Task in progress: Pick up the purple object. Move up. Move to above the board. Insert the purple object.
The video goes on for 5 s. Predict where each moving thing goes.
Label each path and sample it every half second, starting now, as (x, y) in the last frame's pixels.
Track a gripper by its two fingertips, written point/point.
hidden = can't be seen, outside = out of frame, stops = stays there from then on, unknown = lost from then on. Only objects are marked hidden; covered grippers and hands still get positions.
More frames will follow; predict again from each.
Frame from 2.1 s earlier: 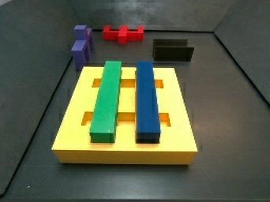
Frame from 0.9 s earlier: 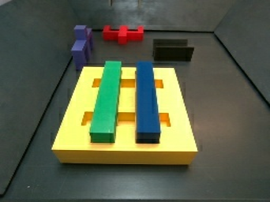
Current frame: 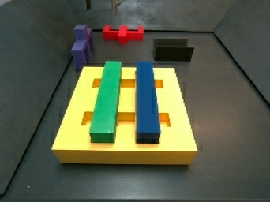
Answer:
robot gripper: (88, 10)/(115, 15) (86, 10)/(107, 18) (84, 10)/(99, 20) (86, 11)/(93, 22) (86, 17)/(82, 30) (83, 24)/(77, 36) (83, 27)/(78, 37) (82, 30)/(79, 37) (82, 32)/(79, 38) (81, 32)/(78, 38) (84, 32)/(81, 38)

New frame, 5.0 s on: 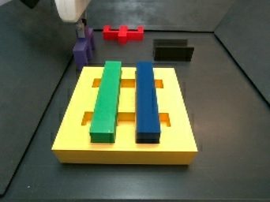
purple three-legged block: (84, 46) (81, 36) (73, 10) (72, 1) (107, 2) (153, 3) (148, 2) (130, 1) (128, 2) (130, 7) (130, 45)
robot gripper: (84, 32)/(81, 38) (82, 27)/(80, 32) outside outside outside outside outside outside outside outside (115, 40)/(144, 41)

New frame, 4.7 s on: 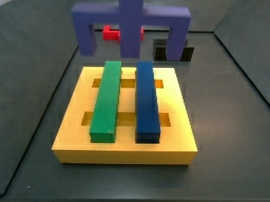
purple three-legged block: (131, 24) (130, 58) (127, 73) (125, 88) (124, 98) (127, 100) (128, 101) (127, 101) (126, 102) (126, 100) (127, 99)
robot gripper: outside (115, 40)/(144, 41) (113, 58)/(141, 59) (111, 75)/(138, 76) (111, 86)/(138, 88) (115, 89)/(141, 90) (116, 89)/(143, 91) (115, 90)/(141, 92) (114, 91)/(140, 93) (114, 89)/(141, 90) (114, 88)/(141, 90)

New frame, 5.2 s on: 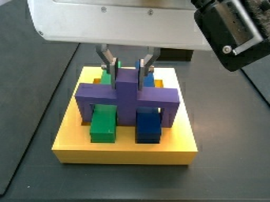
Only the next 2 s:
purple three-legged block: (127, 100) (128, 100) (127, 101) (127, 103) (127, 105)
robot gripper: (114, 89)/(140, 90) (115, 89)/(141, 90) (115, 91)/(141, 92) (115, 93)/(141, 94) (115, 96)/(140, 96)

